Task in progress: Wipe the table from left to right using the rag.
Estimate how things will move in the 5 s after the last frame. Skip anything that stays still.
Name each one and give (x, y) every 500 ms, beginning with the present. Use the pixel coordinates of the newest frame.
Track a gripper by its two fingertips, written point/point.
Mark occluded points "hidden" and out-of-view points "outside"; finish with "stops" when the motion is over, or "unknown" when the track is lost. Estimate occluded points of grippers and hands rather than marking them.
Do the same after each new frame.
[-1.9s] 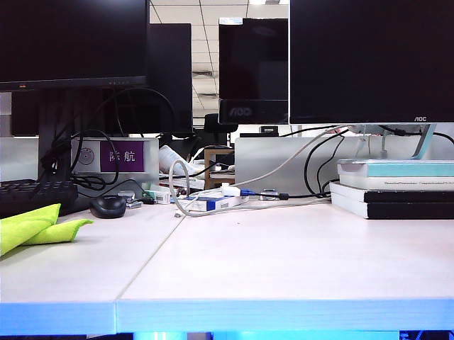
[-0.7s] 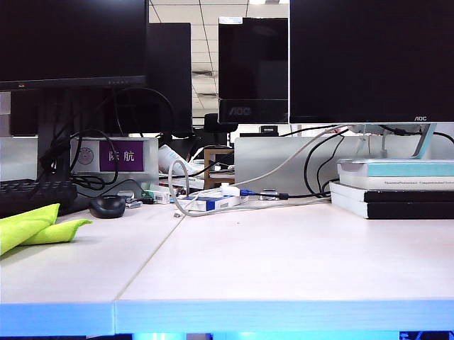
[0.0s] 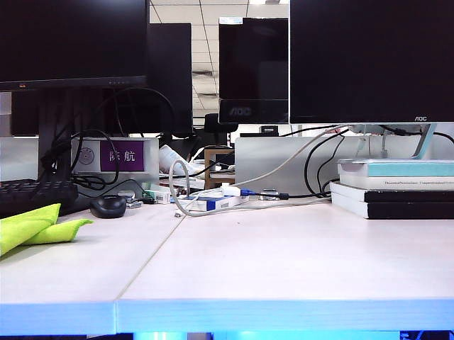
lime green rag: (30, 228) (30, 228) (30, 228) (30, 228) (30, 228) (30, 228) (29, 229) (23, 229) (29, 235) (46, 244) (71, 253)
robot's left gripper: outside outside outside (12, 54)/(13, 53) (11, 121)/(14, 120) outside/(24, 191) outside/(16, 238) (6, 243)/(11, 244) (10, 248)/(13, 248) (46, 259)/(48, 260) (83, 269)/(84, 270)

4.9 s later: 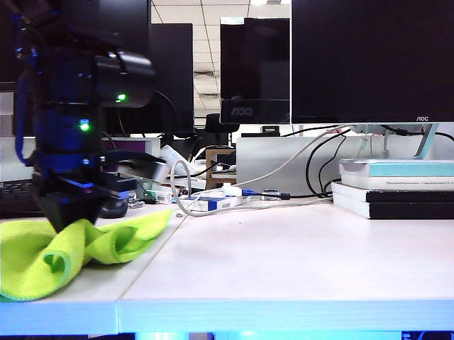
lime green rag: (70, 253) (87, 258) (104, 262) (118, 265) (178, 268) (217, 269) (234, 267) (252, 264) (306, 259) (354, 263) (386, 266)
robot's left gripper: (80, 268)/(82, 269) (100, 273)/(102, 274) (126, 268)/(128, 269) (143, 280)/(145, 281) (218, 272)/(221, 273) (233, 269)/(236, 269) (246, 265)/(249, 265) (262, 268)/(265, 269) (307, 261)/(311, 261) (361, 260)/(365, 261) (392, 269)/(397, 270)

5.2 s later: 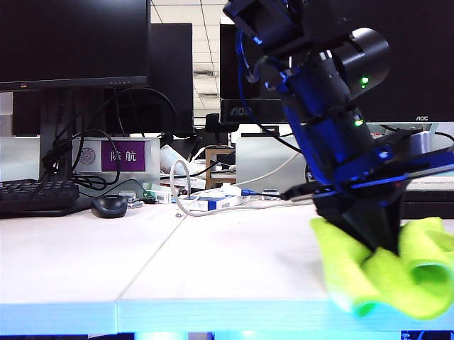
lime green rag: (394, 266) (417, 266) (437, 269) (450, 254) (452, 243) (453, 239) (453, 239) (453, 243) (451, 241) (444, 214) (437, 183)
robot's left gripper: (401, 269)/(405, 269) (423, 267)/(427, 266) outside outside outside outside outside outside outside outside (449, 106)/outside

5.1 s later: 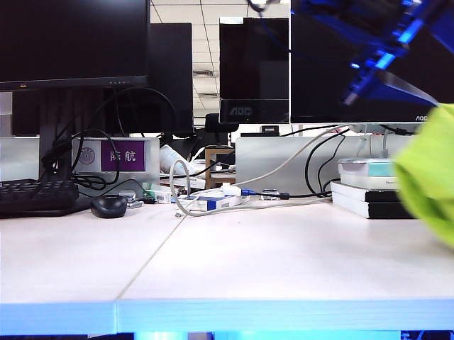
lime green rag: (436, 177) (416, 163) (412, 151) (403, 148) (401, 181) (398, 230) (396, 240) stops
robot's left gripper: (441, 102)/outside (409, 79)/(444, 41) (405, 58)/(438, 17) (405, 53)/(438, 10) (405, 53)/(438, 11) (405, 51)/(438, 9) (410, 43)/(429, 19) (390, 9)/(391, 7) outside outside outside

